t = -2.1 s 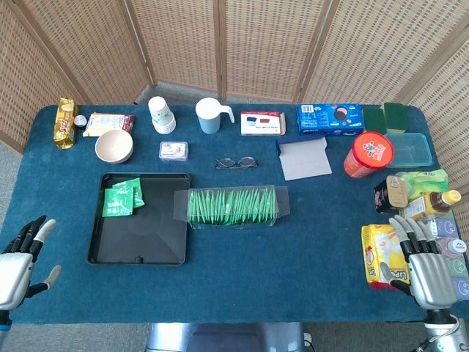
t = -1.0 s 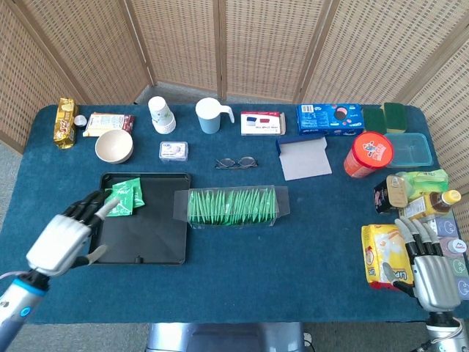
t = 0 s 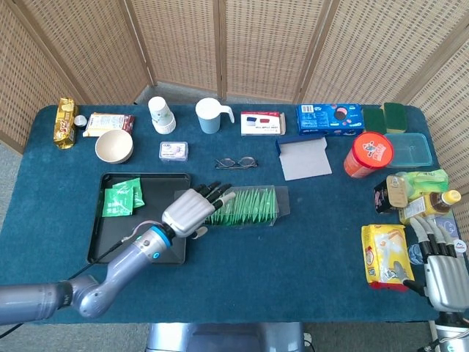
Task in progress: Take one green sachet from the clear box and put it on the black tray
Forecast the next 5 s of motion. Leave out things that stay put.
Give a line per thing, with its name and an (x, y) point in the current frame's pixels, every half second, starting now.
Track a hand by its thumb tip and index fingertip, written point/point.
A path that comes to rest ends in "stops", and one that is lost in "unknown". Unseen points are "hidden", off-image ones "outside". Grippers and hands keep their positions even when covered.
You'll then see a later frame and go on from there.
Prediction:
clear plastic box with hinged lid: (232, 207) (232, 207) (232, 207) (232, 206) (231, 205) (231, 202) (230, 198) (230, 197) (229, 194) stops
left robot hand: (206, 229)/(234, 194) (219, 225)/(238, 197) (224, 218)/(241, 193) (224, 203)/(237, 185) (224, 185)/(231, 177) (223, 172)/(225, 166) (222, 169)/(222, 164) (226, 167)/(217, 171) (222, 163)/(213, 167) (218, 161)/(209, 164) (216, 162)/(209, 158)
right robot hand: (396, 263)/(412, 219) (404, 268)/(422, 224) (408, 271)/(428, 228) (407, 271)/(428, 229) (406, 272)/(427, 229) (405, 273)/(426, 232) stops

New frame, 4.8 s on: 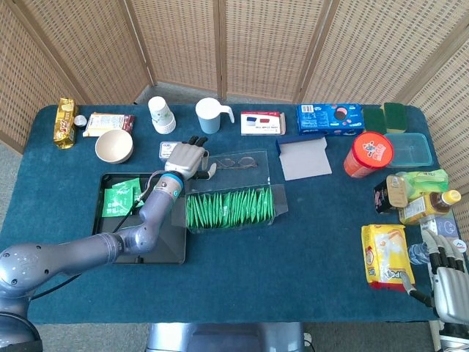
left robot hand: (215, 165)/(205, 168) (218, 158)/(215, 144) (206, 189)/(223, 171) (215, 208)/(234, 192) (228, 209)/(243, 196) (234, 209)/(247, 198) (232, 209)/(245, 197) (233, 210)/(246, 198) (233, 210)/(246, 199) (230, 210)/(241, 199) (233, 210)/(244, 202)
right robot hand: (403, 274)/(424, 232) (402, 272)/(421, 230) (403, 273)/(423, 231) (407, 274)/(428, 233) (410, 275)/(433, 234) (413, 276)/(436, 236) (414, 276)/(438, 236) (416, 277)/(440, 237) (417, 278)/(441, 238) stops

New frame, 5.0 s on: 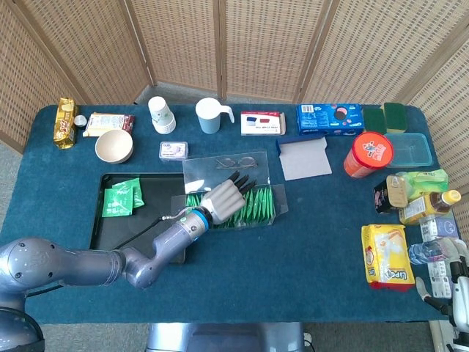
green sachet: (235, 208) (235, 208) (236, 208) (237, 208) (240, 202) (223, 191) (167, 196) (92, 210) (116, 225) (121, 229) (123, 231)
green sachet: (239, 208) (239, 208) (239, 208) (240, 207) (242, 202) (224, 191) (169, 196) (94, 210) (140, 205) (148, 210) (152, 213)
left robot hand: (233, 210)/(244, 202) (232, 211)/(242, 203) (234, 210)/(242, 203) (234, 206)/(243, 199) (232, 196)/(241, 187) (206, 187)/(217, 174) (145, 201)/(155, 180) (72, 223)/(75, 200) (79, 230)/(83, 183) (64, 247)/(60, 196) (55, 257)/(46, 205)
right robot hand: (418, 278)/(443, 239) (421, 279)/(447, 240) (423, 279)/(451, 241) (422, 277)/(451, 241) (418, 274)/(447, 234) (410, 270)/(436, 229) (394, 264)/(413, 221) (376, 257)/(390, 214) (380, 257)/(396, 213) (380, 254)/(393, 211) (380, 253)/(392, 209)

